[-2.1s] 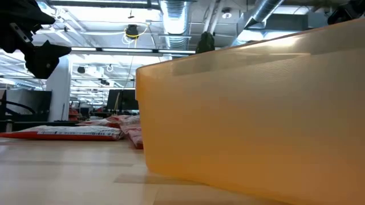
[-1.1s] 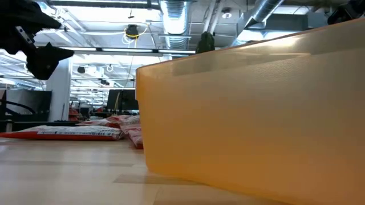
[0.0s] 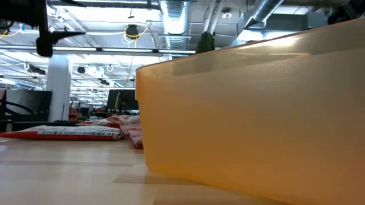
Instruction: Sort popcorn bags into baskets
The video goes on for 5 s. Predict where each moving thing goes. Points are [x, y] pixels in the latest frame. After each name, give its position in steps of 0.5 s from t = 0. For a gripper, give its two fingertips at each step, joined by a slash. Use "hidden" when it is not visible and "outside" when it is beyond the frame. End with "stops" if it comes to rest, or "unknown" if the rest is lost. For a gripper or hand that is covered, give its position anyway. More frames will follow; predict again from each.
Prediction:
robot's left gripper: [87, 26]/[85, 2] outside outside outside [123, 49]/[131, 36] [121, 106]/[132, 94] [133, 121]/[145, 108] [137, 132]/[138, 132] [152, 105]/[152, 105] [154, 90]/[155, 89] [165, 104]/[173, 90]
robot's right gripper: [296, 55]/[294, 57] [296, 53]/[294, 56] [294, 23]/[293, 27] [300, 5]/[298, 10] [275, 25]/[277, 42] [273, 54]/[281, 67] [271, 62]/[280, 74] [271, 62]/[280, 74] [271, 62]/[280, 74] [271, 64]/[280, 75] [263, 93]/[275, 101]

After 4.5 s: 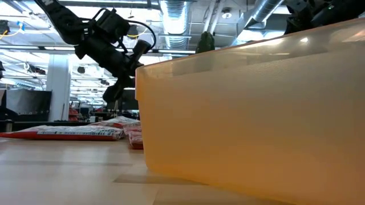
red popcorn bag: hidden hidden hidden hidden hidden hidden hidden [198, 42] [201, 26] [214, 18] [255, 42]
red popcorn bag: [149, 137] [149, 137] [149, 137] [148, 137] [131, 136] [116, 136] [107, 137] [102, 138] stops
robot's left gripper: [154, 90]/[155, 89] [165, 104]/[173, 90] [178, 112]/[185, 98] [176, 125]/[184, 111] [181, 120]/[189, 107] [184, 107]/[185, 105] [194, 75]/[194, 75] [216, 20]/[216, 20] outside outside outside
robot's right gripper: [271, 64]/[280, 75] [263, 93]/[275, 101] [235, 110]/[247, 120] [218, 128]/[230, 139] [196, 128]/[207, 139] [205, 117]/[216, 127] [218, 79]/[227, 91] [256, 29]/[260, 47] [280, 22]/[281, 40] [286, 30]/[289, 47] [289, 34]/[292, 50]

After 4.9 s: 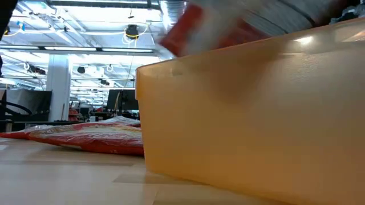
red popcorn bag: [251, 34] [271, 74] [251, 149] [265, 164] [265, 164] [265, 164] [263, 166] [251, 170] stops
robot's left gripper: outside outside [258, 38]/[256, 5] [245, 0]/outside [291, 65]/[292, 65] [291, 130]/[291, 130] [261, 135]/[261, 135] [328, 121]/[328, 121] [330, 147]/[330, 147] [244, 30]/[244, 26] [103, 24]/[109, 16]
robot's right gripper: [288, 33]/[291, 49] [294, 40]/[297, 55] [299, 45]/[301, 59] [309, 50]/[311, 64] [318, 60]/[321, 71] stops

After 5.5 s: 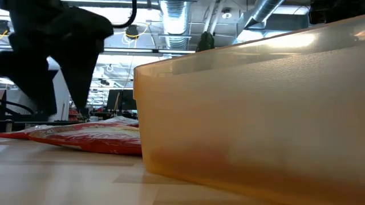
translucent orange basket: [255, 116] [255, 116] [270, 115] stops
red popcorn bag: [248, 170] [248, 170] [268, 171] stops
red popcorn bag: [102, 138] [108, 139] [127, 140] [142, 92] [157, 44] [228, 26] [268, 54] hidden hidden hidden hidden
robot's left gripper: [59, 118]/[85, 108] [76, 156]/[105, 138] [93, 153]/[94, 152] [109, 101]/[109, 101] [141, 23]/[141, 23] outside [250, 26]/[250, 26] [259, 58]/[266, 48] [250, 74]/[273, 38] [248, 70]/[270, 31] [182, 52]/[197, 26]
robot's right gripper: [318, 60]/[320, 72] [318, 60]/[320, 71] [317, 59]/[319, 71] [316, 59]/[318, 70] [312, 55]/[314, 68] stops

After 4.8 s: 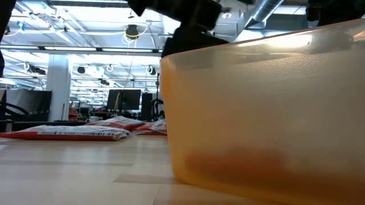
red popcorn bag: hidden hidden hidden hidden hidden hidden hidden hidden [205, 46] [252, 22] [276, 36]
red popcorn bag with barcode: [62, 133] [62, 133] [62, 133] [62, 133] [62, 133] [65, 133] [69, 133] stops
robot's left gripper: [230, 41]/[247, 3] [158, 75]/[174, 60] [166, 114]/[181, 101] [167, 121]/[182, 107] [159, 130]/[175, 116] [168, 134]/[184, 117] [181, 130]/[182, 128] [186, 86]/[187, 85] [186, 38]/[186, 38] [229, 5]/[229, 4] [264, 8]/[265, 8]
robot's right gripper: [310, 56]/[313, 68] [303, 58]/[311, 69] [263, 93]/[273, 101] [239, 129]/[251, 134] [211, 139]/[222, 142] [195, 135]/[204, 140] [208, 101]/[216, 107] [252, 29]/[256, 43] [284, 8]/[285, 25] [287, 13]/[290, 29] [290, 23]/[294, 37]

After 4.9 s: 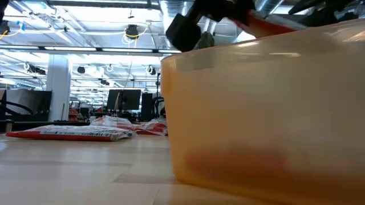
red popcorn bag: [277, 34] [274, 43] [271, 83] [271, 91] [262, 105] [259, 117] [257, 122] [254, 128] stops
robot's left gripper: [257, 13]/[257, 12] [253, 18]/[254, 17] [252, 49]/[253, 48] [250, 54]/[255, 49] [258, 86]/[281, 65] [262, 79]/[293, 57] [239, 72]/[270, 50] [168, 26]/[179, 16] [80, 57]/[85, 52] [56, 124]/[62, 120] [59, 129]/[59, 128]
robot's right gripper: [290, 22]/[293, 36] [289, 19]/[293, 34] [289, 18]/[292, 34] [289, 18]/[292, 34] [291, 17]/[293, 34] [295, 23]/[296, 38] [302, 37]/[304, 51] [298, 64]/[301, 77] [289, 61]/[293, 75] [286, 63]/[292, 76] [283, 71]/[290, 83]

